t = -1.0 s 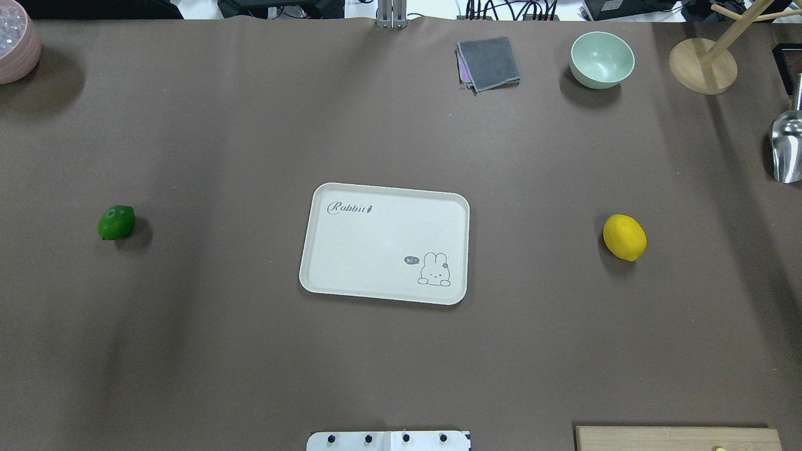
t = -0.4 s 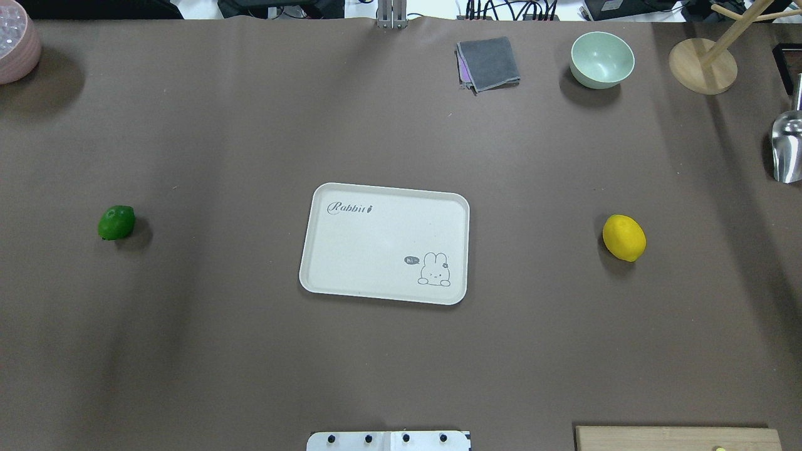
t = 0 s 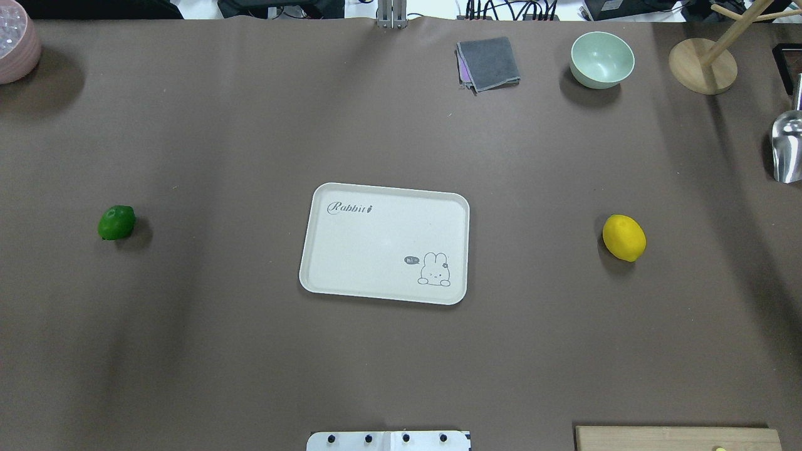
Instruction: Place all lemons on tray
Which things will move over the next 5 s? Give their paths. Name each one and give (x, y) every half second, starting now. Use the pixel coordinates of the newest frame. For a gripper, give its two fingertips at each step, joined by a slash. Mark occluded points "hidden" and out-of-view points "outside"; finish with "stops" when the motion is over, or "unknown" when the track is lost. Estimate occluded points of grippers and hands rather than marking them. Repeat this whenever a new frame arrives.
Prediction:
green lime: (117, 223) (117, 223) (117, 223) (117, 223) (117, 223) (117, 223) (117, 223) (117, 223) (117, 223) (119, 224) (147, 221)
yellow lemon: (624, 237) (624, 237) (624, 237) (624, 237) (624, 237) (624, 237) (624, 237) (624, 237) (609, 224) (562, 202) (518, 200)
robot's left gripper: outside outside outside outside (14, 165)/(64, 167) (61, 176)/(104, 182) (98, 202)/(139, 210) (104, 210)/(144, 218) (99, 214)/(139, 222) (102, 218)/(137, 225) (104, 214)/(127, 216)
robot's right gripper: outside (771, 167)/outside (682, 174)/(726, 170) (623, 193)/(664, 185) (615, 214)/(655, 205) (612, 222)/(652, 213) (607, 234)/(646, 225) (608, 241)/(643, 232) (601, 234)/(628, 226) (547, 200)/(572, 190) (490, 212)/(511, 197)

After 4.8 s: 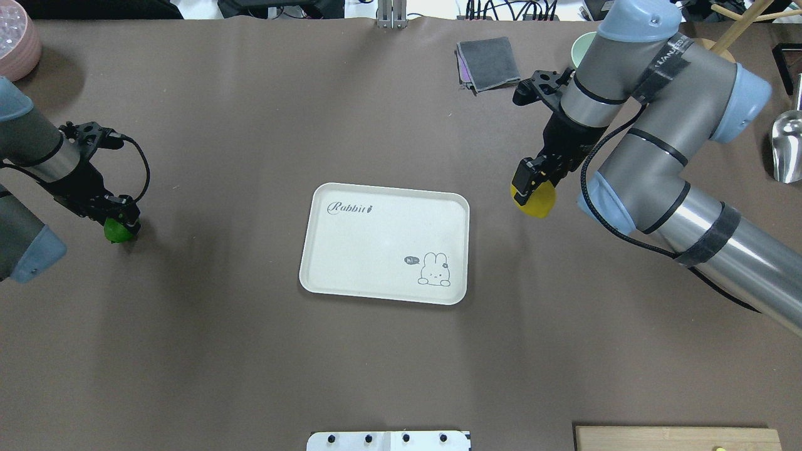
green lime: (120, 225) (175, 216) (230, 206) (285, 197) (314, 212) (344, 227) (353, 228) (357, 229) (360, 232) (358, 234) (352, 234)
yellow lemon: (534, 195) (503, 205) (472, 215) (441, 224) (444, 226) stops
robot's left gripper: (109, 223)/(134, 226) (108, 198)/(130, 199) (198, 169)/(220, 170) (278, 196)/(299, 197) (326, 216)/(348, 218) (340, 228)/(361, 230) (327, 222)/(365, 226) (276, 166)/(315, 167) (165, 96)/(209, 107) outside/(45, 128) outside
robot's right gripper: (516, 202)/(540, 190) (466, 218)/(485, 201) (447, 230)/(463, 211) (442, 233)/(461, 212) (456, 197)/(481, 173) (512, 154)/(543, 136) (595, 158)/(631, 144) (681, 150)/(722, 141) (754, 143)/(800, 138) outside outside

